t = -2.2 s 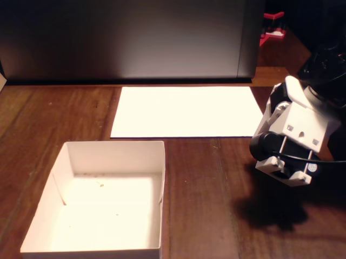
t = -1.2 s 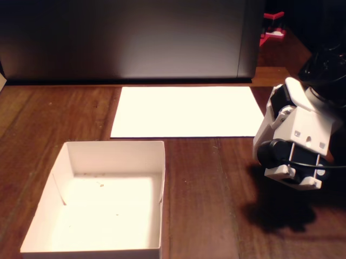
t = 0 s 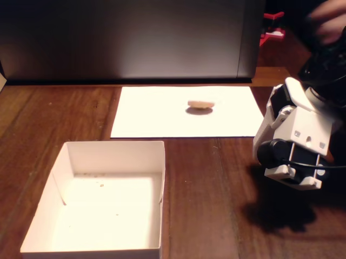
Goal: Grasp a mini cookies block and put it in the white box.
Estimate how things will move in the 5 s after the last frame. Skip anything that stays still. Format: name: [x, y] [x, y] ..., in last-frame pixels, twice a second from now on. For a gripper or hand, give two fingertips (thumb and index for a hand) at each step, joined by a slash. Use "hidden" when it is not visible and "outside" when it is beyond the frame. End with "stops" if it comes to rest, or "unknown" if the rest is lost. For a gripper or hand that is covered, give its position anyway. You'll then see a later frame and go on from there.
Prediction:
gripper: [264, 172]/[264, 172] [264, 172]/[264, 172] [264, 172]/[264, 172] [264, 172]/[264, 172] [264, 172]/[264, 172] [264, 172]/[264, 171] [241, 162]/[241, 162] [214, 114]/[214, 113] [203, 48]/[202, 48] [191, 67]/[186, 63] [196, 79]/[191, 76]

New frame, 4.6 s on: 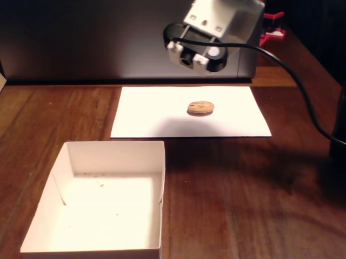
gripper: [191, 74]/[186, 70] [199, 85]/[194, 82] [202, 100]/[185, 93] [207, 109]/[182, 99] [207, 115]/[181, 105] [206, 115]/[182, 105] [207, 118]/[183, 108] [209, 121]/[185, 112] [205, 120]/[187, 113] [203, 119]/[187, 112] [202, 117]/[186, 111]

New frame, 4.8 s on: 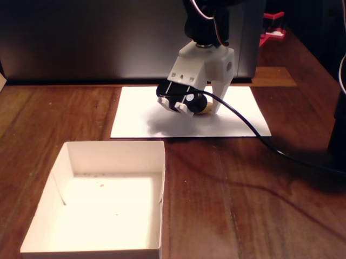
small oval cookie: [200, 107] hidden hidden [152, 17] hidden hidden hidden hidden hidden hidden hidden
gripper: [203, 119]/[187, 112] [191, 99]/[175, 90] [169, 51]/[152, 38] [150, 26]/[130, 9] [146, 64]/[126, 52] [146, 68]/[125, 57] [149, 96]/[132, 89] [146, 121]/[119, 112] [136, 115]/[107, 103] [140, 105]/[111, 94] [146, 107]/[111, 96]

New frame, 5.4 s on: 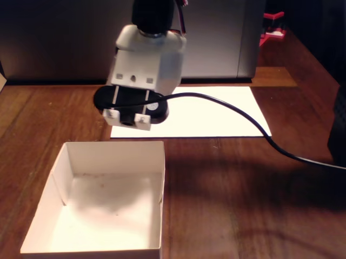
human hand: outside outside outside outside outside outside outside [138, 142]/[106, 144] [159, 118]/[143, 128] outside outside
gripper: [143, 128]/[108, 118] [127, 145]/[90, 135] [125, 139]/[90, 129] [137, 109]/[122, 104] [168, 41]/[168, 41] [217, 77]/[217, 77] [212, 76]/[211, 75] [207, 73]/[206, 72] [203, 78]/[201, 76] [201, 78]/[198, 77] [218, 76]/[200, 66]

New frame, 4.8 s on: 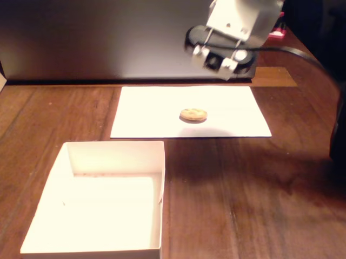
gripper: [205, 75]/[200, 72] [217, 69]/[186, 53] [216, 98]/[184, 91] [211, 105]/[181, 99] [206, 112]/[178, 104] [205, 118]/[178, 110] [206, 126]/[180, 119] [200, 125]/[175, 117] [203, 121]/[179, 114] [203, 126]/[177, 120] [204, 128]/[179, 122]

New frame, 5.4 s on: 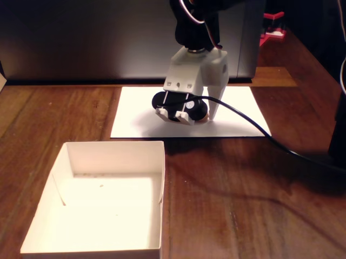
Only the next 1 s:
gripper: [203, 127]/[178, 120] [204, 126]/[185, 121] [201, 123]/[184, 118]

